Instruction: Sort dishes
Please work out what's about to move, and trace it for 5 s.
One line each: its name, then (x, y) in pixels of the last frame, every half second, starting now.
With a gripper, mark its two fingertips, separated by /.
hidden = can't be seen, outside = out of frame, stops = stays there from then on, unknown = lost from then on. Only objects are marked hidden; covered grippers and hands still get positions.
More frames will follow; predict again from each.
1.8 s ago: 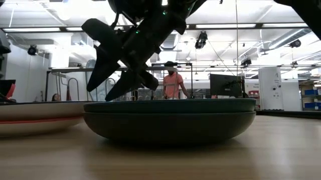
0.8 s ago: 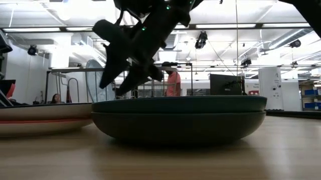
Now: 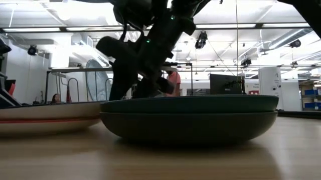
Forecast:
blue floral plate: (44, 110) (56, 104) (56, 102) (58, 101) (61, 98) (65, 91) (76, 79) (75, 70) (67, 57) (74, 45) (68, 30)
teal shallow bowl: (190, 111) (192, 111) (192, 111) (199, 111) (204, 111) (204, 111) (209, 111) stops
dark olive shallow bowl: (189, 129) (191, 129) (191, 129) (199, 129) (203, 129) (203, 129) (209, 129) stops
red patterned plate: (40, 125) (43, 124) (44, 124) (46, 124) (49, 125) (50, 125) stops
robot's left gripper: (20, 123)/(16, 126) (28, 120)/(25, 123) (31, 116)/(29, 118) (24, 100)/(20, 100) (22, 88)/(18, 87) (18, 84)/(13, 82) (39, 43)/(37, 39) (41, 44)/(40, 38) (43, 47)/(42, 44) (44, 37)/(44, 37) outside
robot's right gripper: (112, 106)/(128, 112) (99, 99)/(112, 106) (105, 101)/(107, 102) (105, 86)/(106, 86) (106, 78)/(107, 78) (108, 68)/(108, 68) (109, 48)/(109, 48) (102, 34)/(102, 34) (93, 20)/(93, 20) (94, 22)/(95, 23) (93, 26)/(98, 31)

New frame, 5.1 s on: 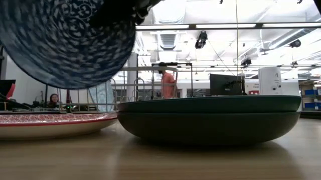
blue floral plate: (65, 26) (65, 21) (90, 11) (110, 0) (118, 0) hidden hidden hidden hidden hidden (143, 0)
robot's left gripper: outside outside outside outside outside (42, 0)/(34, 2) outside outside outside outside outside
robot's right gripper: (93, 24)/(96, 27) (102, 24)/(103, 24) (117, 12)/(117, 11) outside outside outside outside outside outside outside outside

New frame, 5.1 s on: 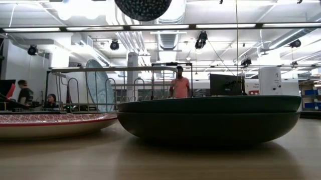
blue floral plate: (143, 0) (133, 24) (133, 43) (133, 62) (132, 79) (129, 84) (130, 84) (130, 85) (128, 87) (125, 86) (124, 86)
robot's left gripper: outside outside outside (56, 5)/(51, 5) stops
robot's right gripper: outside (144, 22)/(144, 22) (139, 50)/(139, 50) (136, 56)/(136, 55) (135, 62)/(134, 62) (133, 69)/(132, 69) (133, 70)/(132, 70) (134, 73)/(132, 72) (131, 71)/(128, 68) (126, 64)/(122, 59) (126, 65)/(122, 59)

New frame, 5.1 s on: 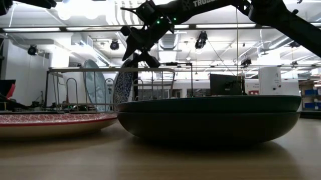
blue floral plate: (124, 86) (124, 85) (125, 81) (132, 53) (141, 22) (151, 13) (161, 4) (156, 4) (141, 5) (127, 1) (119, 3)
robot's left gripper: (56, 6)/(51, 7) (56, 6)/(51, 7) (56, 6)/(52, 6) outside outside outside outside outside outside outside outside
robot's right gripper: (127, 65)/(123, 60) (127, 65)/(126, 65) (129, 55)/(129, 55) (141, 38)/(141, 38) (157, 7)/(158, 7) outside outside outside outside outside outside

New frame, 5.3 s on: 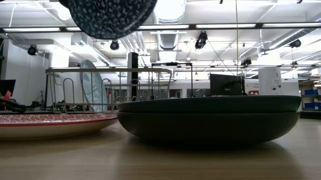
blue floral plate: (113, 4) (111, 0) (114, 0) (126, 6) (152, 21) (161, 37) (158, 49) (153, 57) (153, 66) (153, 74) (153, 79)
robot's right gripper: outside outside outside outside (166, 13)/(167, 13) (168, 32)/(170, 32) (160, 36)/(161, 36) (157, 43)/(158, 43) (158, 53)/(159, 53) (157, 58)/(159, 58) (157, 59)/(159, 58)

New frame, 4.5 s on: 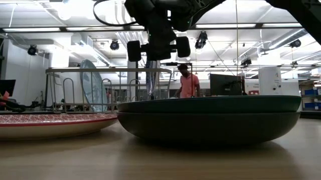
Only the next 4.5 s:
blue floral plate: (152, 74) (153, 79) (154, 82) (154, 85) stops
robot's left gripper: outside outside outside outside outside outside outside (42, 43)/(23, 39) (31, 52)/(6, 47) (16, 83)/outside
robot's right gripper: (157, 58)/(159, 58) (157, 59)/(159, 58) (156, 62)/(158, 62) (154, 63)/(157, 63) (151, 62)/(160, 61) (150, 44)/(160, 43) (144, 34)/(152, 38) (135, 43)/(144, 52) (133, 54)/(144, 63) (134, 64)/(145, 74)

